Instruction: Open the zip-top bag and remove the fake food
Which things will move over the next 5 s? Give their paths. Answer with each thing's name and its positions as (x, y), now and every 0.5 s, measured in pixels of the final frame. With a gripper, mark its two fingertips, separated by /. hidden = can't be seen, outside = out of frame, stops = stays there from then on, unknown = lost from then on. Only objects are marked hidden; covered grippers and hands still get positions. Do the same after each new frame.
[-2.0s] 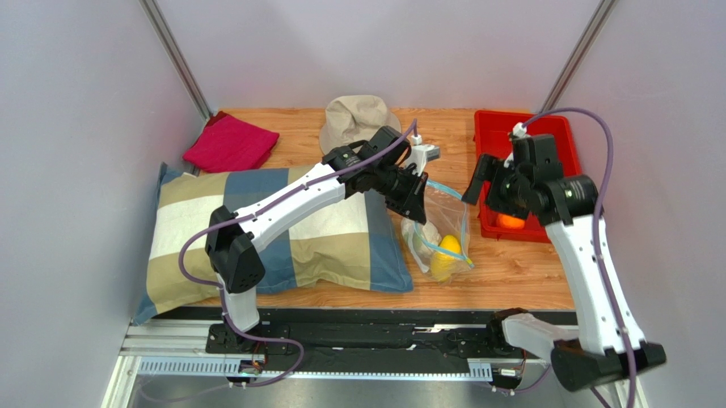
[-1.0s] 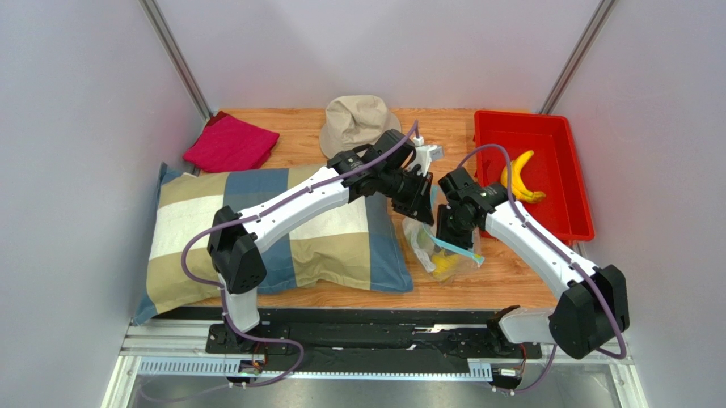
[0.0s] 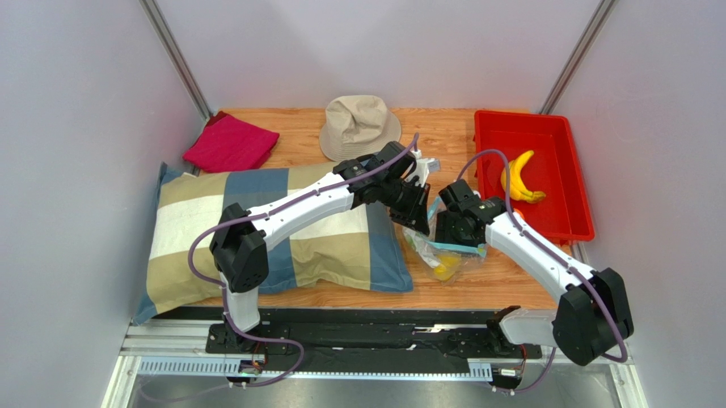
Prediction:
clear zip-top bag with blue seal: (444, 240) (444, 238) (444, 238) (441, 237) (445, 247) (447, 255) (442, 247) (438, 244) (437, 244) (440, 248) (440, 252)
yellow fake mango: (446, 262) (448, 257) (450, 258) (452, 258) (442, 231) (451, 194) (494, 188) (508, 197) stops
fake cauliflower: (427, 244) (428, 244) (428, 240) (426, 239) (437, 252) (440, 248) (438, 247) (436, 247) (436, 246) (439, 249) (439, 252)
robot's left gripper: (429, 234)/(429, 234) (429, 234)/(429, 234) (429, 235)/(429, 235) (428, 237)/(428, 237) (426, 236)/(426, 236) (426, 233)/(426, 233) (426, 220)/(426, 220) (419, 216)/(419, 216) (422, 215)/(422, 215) (429, 216)/(429, 216) (424, 220)/(424, 220)
robot's right gripper: (439, 252)/(461, 255) (440, 246)/(459, 248) (442, 247)/(458, 249) (443, 248)/(461, 249) (430, 227)/(447, 227) (445, 181)/(463, 183) (506, 165)/(525, 175) (507, 182)/(531, 197) (485, 173)/(514, 188) (437, 216)/(446, 218) (430, 236)/(436, 238)

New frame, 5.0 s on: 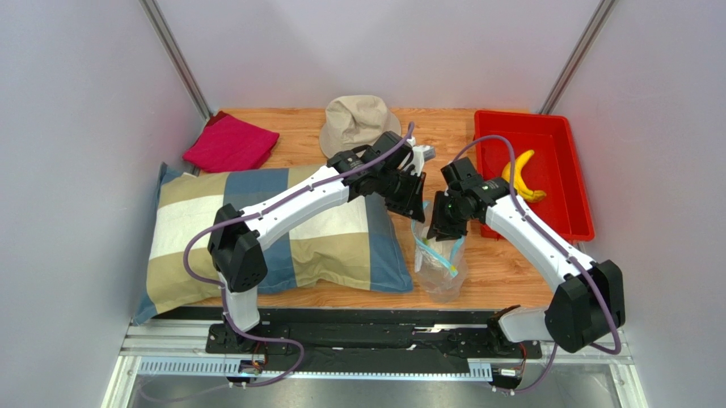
clear zip-top bag with blue seal: (440, 252) (448, 249) (447, 249) (449, 248) (451, 242) (456, 234) (453, 226) (444, 222) (442, 220) (443, 203) (433, 165)
fake cauliflower: (439, 252) (443, 249) (443, 249) (444, 246) (443, 234) (445, 226) (444, 225) (436, 231) (443, 214) (494, 158) (536, 189)
robot's left gripper: (424, 220)/(424, 220) (423, 223)/(423, 223) (420, 228)/(420, 228) (421, 228)/(421, 228) (422, 226)/(422, 226) (431, 231)/(431, 231) (435, 236)/(435, 236) (412, 224)/(412, 224) (414, 220)/(414, 220) (417, 198)/(417, 198) (404, 160)/(404, 160)
robot's right gripper: (428, 237)/(436, 238) (423, 241)/(447, 245) (428, 244)/(444, 246) (443, 243)/(444, 243) (435, 232)/(437, 232) (438, 225)/(440, 226) (435, 214)/(437, 216) (438, 236)/(441, 237) (428, 218)/(430, 218) (503, 156)/(506, 157) (536, 171)/(539, 172)

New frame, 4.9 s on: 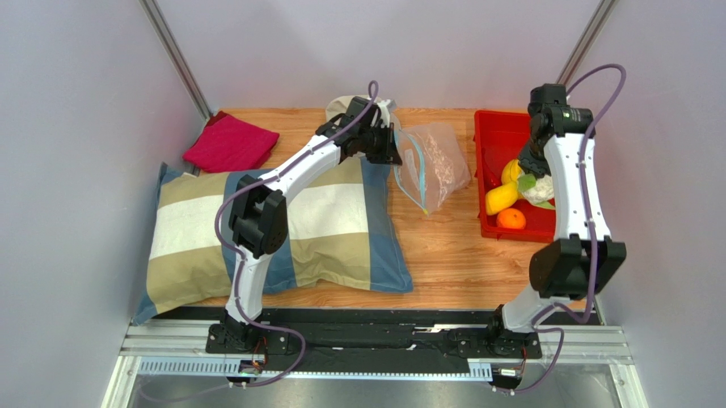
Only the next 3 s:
clear zip-top bag with blue seal: (432, 165) (438, 165) (441, 183) (437, 196) stops
fake cauliflower: (537, 188) (534, 190) (530, 209) hidden (526, 206) stops
robot's left gripper: (402, 163)/(402, 163) (412, 173)/(412, 173) (420, 195)/(420, 195) (390, 211)/(416, 208) (342, 216)/(362, 227) (300, 186)/(317, 204) (290, 182)/(310, 200)
robot's right gripper: (534, 174)/(536, 175) (526, 166)/(555, 181) (479, 190)/(512, 205) (466, 216)/(499, 233) (460, 227)/(494, 237) (488, 227)/(515, 236) (490, 220)/(516, 230)

